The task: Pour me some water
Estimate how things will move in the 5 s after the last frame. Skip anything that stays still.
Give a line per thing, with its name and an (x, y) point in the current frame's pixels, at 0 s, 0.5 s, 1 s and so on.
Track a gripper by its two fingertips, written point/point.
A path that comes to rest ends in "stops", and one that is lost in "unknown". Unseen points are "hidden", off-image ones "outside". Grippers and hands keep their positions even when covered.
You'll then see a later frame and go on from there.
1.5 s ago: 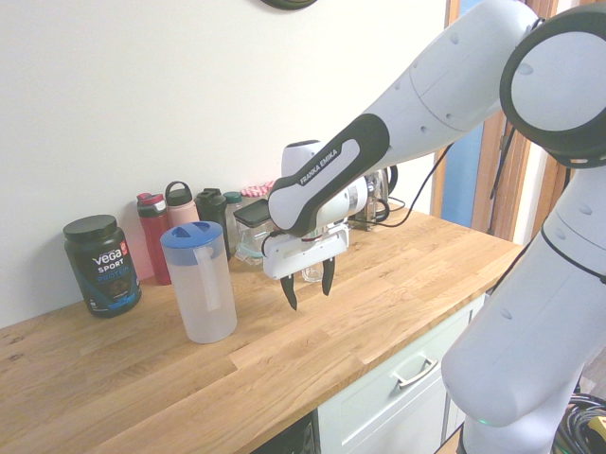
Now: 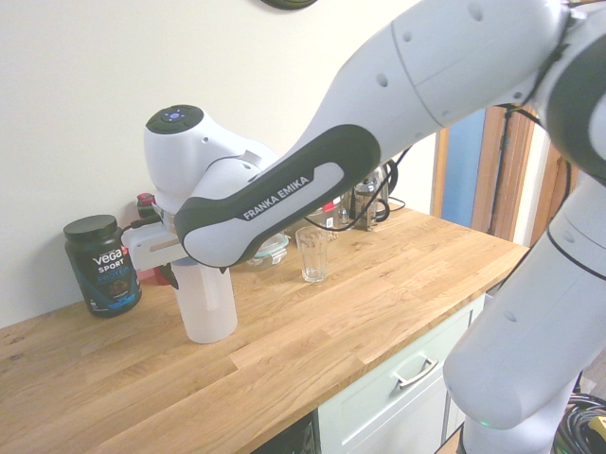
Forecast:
translucent pitcher with blue lid: (202, 282) (202, 282) (202, 282) (200, 282) (216, 275) (286, 251) (346, 242) (360, 228) (356, 212) stops
robot gripper: (177, 288)/(223, 273) (186, 286)/(218, 275) (195, 285)/(215, 277) (201, 283)/(216, 275) (224, 271)/(238, 261) (306, 236)/(312, 231) (372, 227)/(373, 220) (382, 217)/(382, 210) (373, 198)/(372, 192) (367, 194)/(366, 188) (363, 195)/(362, 189)

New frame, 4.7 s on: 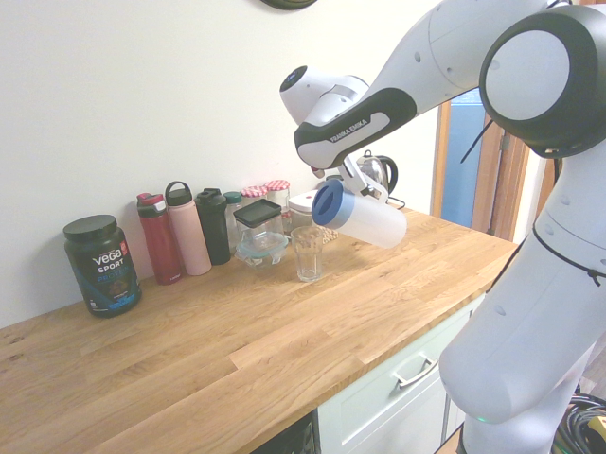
translucent pitcher with blue lid: (360, 214) (359, 211) (355, 208) (368, 197) (352, 209) (312, 229) (271, 248) (231, 267) (208, 277) stops
robot gripper: (365, 196)/(364, 190) (362, 194)/(361, 188) (359, 191)/(358, 185) (385, 184)/(384, 179) (370, 194)/(375, 189) (327, 217)/(333, 211) (284, 241)/(291, 234) (241, 264)/(250, 255) (211, 275)/(225, 264) stops

